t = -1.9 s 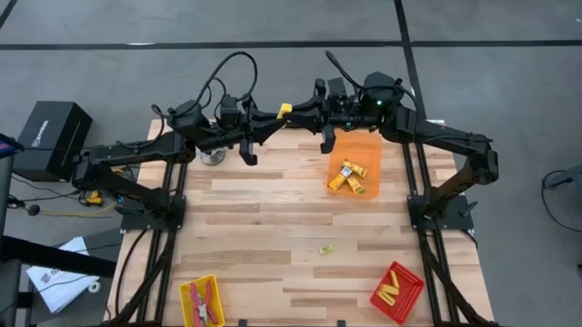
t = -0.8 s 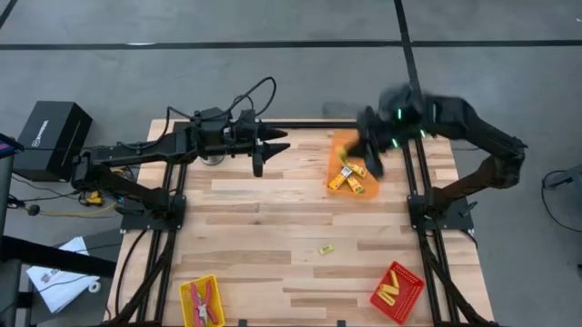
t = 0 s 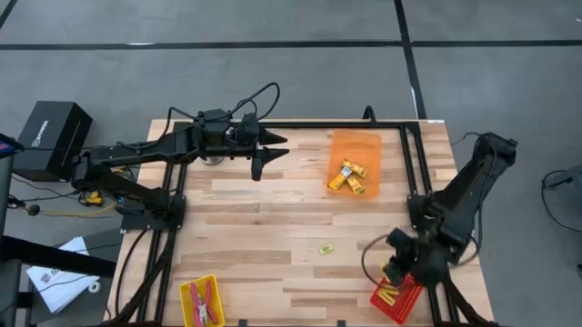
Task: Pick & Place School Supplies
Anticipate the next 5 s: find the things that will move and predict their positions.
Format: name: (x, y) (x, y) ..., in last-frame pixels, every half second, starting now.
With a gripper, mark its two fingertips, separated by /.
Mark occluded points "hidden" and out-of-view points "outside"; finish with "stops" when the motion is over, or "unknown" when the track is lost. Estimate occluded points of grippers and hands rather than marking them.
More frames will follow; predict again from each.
yellow eraser: (386, 270) (386, 291) stops
robot's left gripper: (287, 140)/(288, 150) (287, 140)/(288, 150) (287, 141)/(288, 150) (287, 164)/(287, 171) (304, 206)/(304, 206) (316, 231)/(316, 231) (323, 247)/(323, 247) (319, 250)/(319, 250) (324, 247)/(324, 247) (327, 254)/(327, 254) (330, 244)/(330, 244)
robot's right gripper: (385, 270)/(386, 269) (389, 293)/(390, 292) (386, 295)/(391, 291) (367, 272)/(369, 268) (346, 233)/(346, 233) (346, 206)/(346, 206) (344, 198)/(344, 198) (343, 193)/(343, 193) stops

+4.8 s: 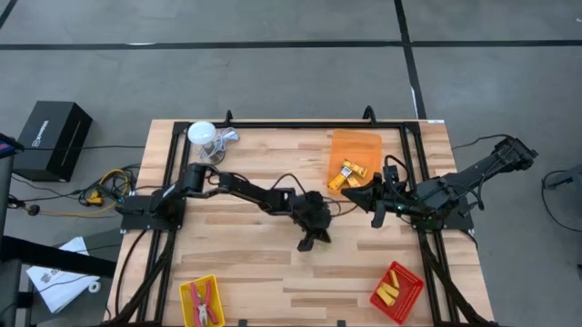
robot's left gripper: (329, 245)/(329, 245) (327, 241)/(327, 241) (324, 238)/(324, 238) (327, 243)/(327, 243) (324, 242)/(324, 242) (322, 241)/(322, 241) (317, 239)/(317, 239) (325, 239)/(325, 239) (322, 246)/(322, 246) (321, 237)/(321, 237) (321, 235)/(321, 235)

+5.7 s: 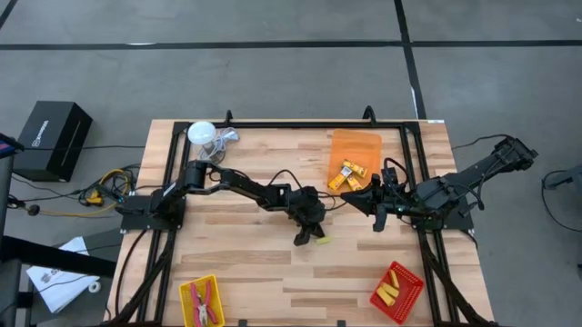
robot's left gripper: (321, 239)/(321, 239) (321, 239)/(321, 239) (322, 240)/(322, 240) (322, 241)/(322, 241) (326, 220)/(326, 220) (321, 189)/(321, 192) (281, 149)/(281, 154) (272, 166)/(272, 172) stops
robot's right gripper: (341, 195)/(341, 195) (341, 195)/(341, 195) (341, 195)/(341, 195) (341, 195)/(341, 195) (341, 195)/(341, 195) (341, 204)/(341, 202) (326, 225)/(326, 216) (324, 241)/(322, 231) (326, 249)/(325, 239) stops

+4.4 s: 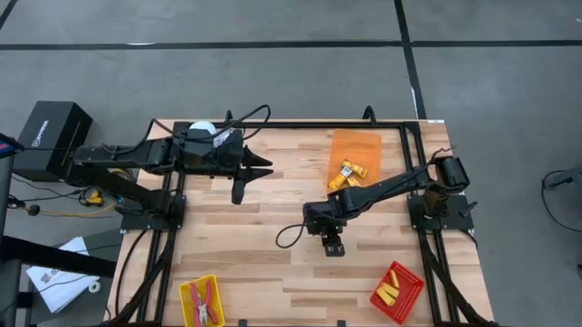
robot's right gripper: (324, 246)/(323, 237) (324, 247)/(323, 238) (321, 248)/(321, 239) (320, 242)/(320, 240) (308, 234)/(308, 233) (311, 226)/(310, 226) (359, 233)/(359, 233) (379, 282)/(379, 281) (380, 301)/(380, 301) (377, 299)/(378, 298) (376, 297)/(381, 293)

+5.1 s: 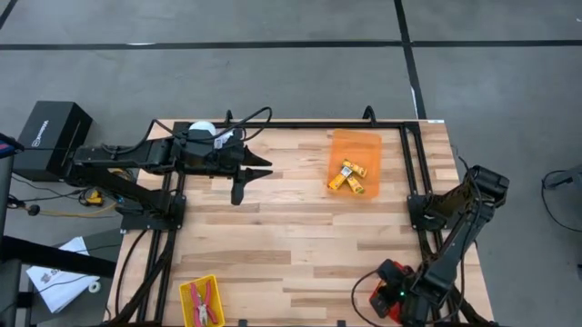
robot's left gripper: (271, 164)/(272, 171) (273, 161)/(274, 167) (263, 153)/(263, 160) (178, 132)/(175, 140) (137, 126)/(136, 133) (192, 155)/(191, 160) (224, 186)/(223, 190) (231, 199)/(230, 203) (232, 202)/(231, 206) (230, 201)/(228, 205) (228, 192)/(227, 196)
robot's right gripper: (375, 296)/(380, 291) (363, 289)/(369, 286) (332, 291)/(334, 283) (366, 228)/(360, 216) (425, 194)/(418, 183) (409, 203)/(403, 195) (378, 211)/(375, 205) (373, 226)/(369, 219) (378, 240)/(373, 233) (381, 240)/(375, 233) (366, 186)/(365, 180)

